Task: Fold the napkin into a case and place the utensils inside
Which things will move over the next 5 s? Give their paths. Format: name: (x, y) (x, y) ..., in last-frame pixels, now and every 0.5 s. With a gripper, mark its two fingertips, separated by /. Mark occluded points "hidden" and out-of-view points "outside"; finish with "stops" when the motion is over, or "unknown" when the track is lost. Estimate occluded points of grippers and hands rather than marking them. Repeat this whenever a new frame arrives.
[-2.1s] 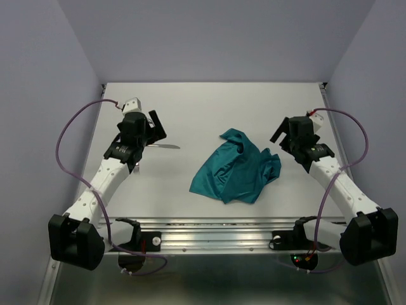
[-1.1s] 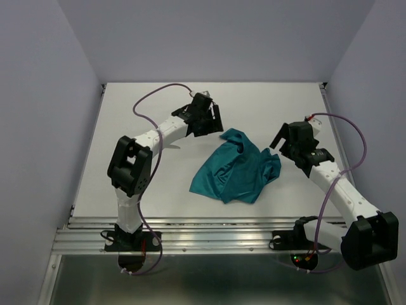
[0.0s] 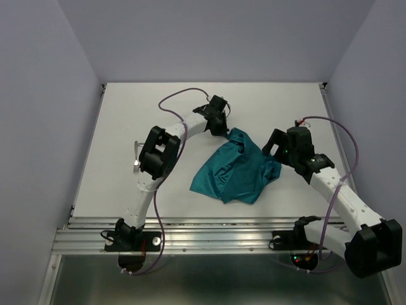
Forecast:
teal cloth napkin: (237, 169) (228, 172) (228, 170) (226, 157) (228, 156) (228, 156) (228, 156) (228, 156) (230, 158) (232, 161) (232, 161)
robot's left gripper: (226, 135)/(226, 135) (214, 128)/(214, 128) (209, 132)/(209, 132) (193, 110)/(193, 110) (191, 126)/(191, 126) (192, 130)/(192, 130) (192, 131)/(192, 131) (191, 131)/(191, 131) (189, 133)/(189, 133) (188, 139)/(188, 139) (189, 138)/(189, 138)
robot's right gripper: (261, 150)/(280, 158) (246, 181)/(265, 187) (256, 194)/(256, 194) (271, 129)/(271, 130) (256, 141)/(268, 146) (247, 138)/(258, 142) (253, 138)/(260, 142) (261, 144)/(261, 144) (276, 164)/(277, 165) (266, 158)/(281, 166) (267, 175)/(279, 181)

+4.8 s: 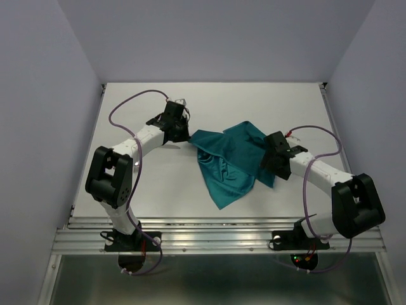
teal cloth napkin: (232, 161) (232, 161) (232, 161) (232, 161) (232, 160) (232, 161) (232, 161) (232, 162) (231, 157) (225, 135) (220, 114)
robot's left gripper: (189, 139)/(189, 139) (189, 139)/(189, 139) (183, 148)/(196, 144) (183, 151)/(192, 147) (188, 146)/(192, 145) (189, 146)/(189, 146) (186, 146)/(186, 146) (186, 150)/(186, 150) (185, 125)/(185, 125) (152, 72)/(152, 72) (140, 65)/(140, 65)
robot's right gripper: (265, 168)/(279, 175) (271, 180)/(272, 181) (270, 179)/(270, 179) (268, 180)/(268, 180) (268, 180)/(268, 180) (268, 180)/(268, 180) (267, 180)/(271, 182) (270, 183)/(270, 183) (267, 154)/(267, 154) (280, 101)/(280, 101) (292, 72)/(292, 72)

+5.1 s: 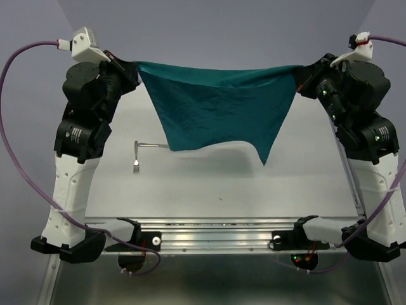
teal cloth napkin: (218, 108) (222, 113) (225, 143) (225, 141) (226, 138) (226, 137) (223, 143) (225, 150) (227, 151) stops
robot's left gripper: (134, 63)/(134, 63) (109, 68)/(109, 68) (149, 75)/(149, 75) (169, 100)/(169, 100) (171, 88)/(171, 88) (170, 101)/(170, 101) (165, 109)/(165, 109) (166, 128)/(166, 128) (175, 142)/(175, 142) (179, 154)/(179, 154) (169, 144)/(185, 138)
robot's right gripper: (297, 67)/(297, 67) (328, 70)/(328, 70) (297, 84)/(297, 84) (276, 99)/(276, 99) (269, 92)/(269, 92) (270, 104)/(270, 104) (272, 114)/(272, 114) (278, 128)/(278, 128) (282, 136)/(282, 136) (278, 152)/(284, 155) (277, 141)/(295, 150)

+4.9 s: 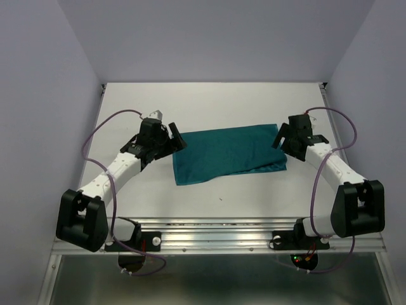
robot's left gripper: (169, 151)/(185, 144) (179, 140)/(190, 136) (186, 148)/(196, 145) (186, 156)/(196, 152) (174, 157)/(186, 153) (172, 184)/(183, 179) (175, 191)/(185, 185) (175, 192)/(184, 186) stops
robot's right gripper: (277, 146)/(295, 154) (263, 140)/(276, 145) (256, 149)/(266, 153) (258, 160)/(269, 164) (262, 150)/(275, 155) (260, 152)/(274, 157) stops

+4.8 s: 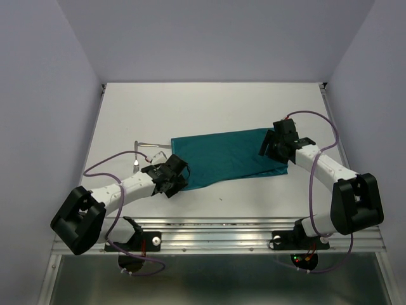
robot's left gripper: (176, 191)/(184, 185) (180, 186)/(180, 186) (179, 179)/(179, 179) (179, 171)/(179, 171) (178, 162)/(178, 162) (178, 161)/(178, 161) (177, 161)/(177, 161) (176, 160)/(176, 160) (176, 160)/(176, 160) (177, 160)/(177, 160) (176, 154)/(176, 154)
robot's right gripper: (260, 153)/(274, 158) (260, 153)/(274, 158) (267, 155)/(282, 160) (281, 169)/(286, 171) (280, 174)/(285, 176) (281, 170)/(286, 172) (283, 170)/(283, 170) (282, 169)/(285, 170) (279, 169)/(283, 171) (282, 169)/(282, 169) (288, 166)/(288, 166)

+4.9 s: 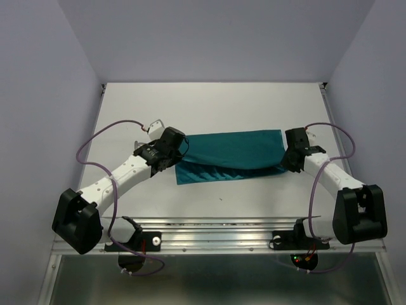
robot's left gripper: (176, 156)/(176, 156) (171, 147)/(171, 147) (178, 145)/(178, 145) (180, 147)/(180, 147) (180, 147)/(180, 147) (180, 147)/(180, 147) (180, 147)/(180, 147) (178, 147)/(178, 147) (177, 149)/(177, 149) (177, 148)/(177, 148) (177, 122)/(177, 122)
robot's right gripper: (286, 167)/(286, 167) (290, 160)/(290, 160) (284, 167)/(288, 169) (280, 172)/(285, 175) (279, 177)/(285, 180) (279, 177)/(283, 179) (280, 179)/(280, 179) (280, 178)/(282, 178) (279, 181)/(279, 181) (283, 170)/(283, 170) (281, 124)/(281, 124)

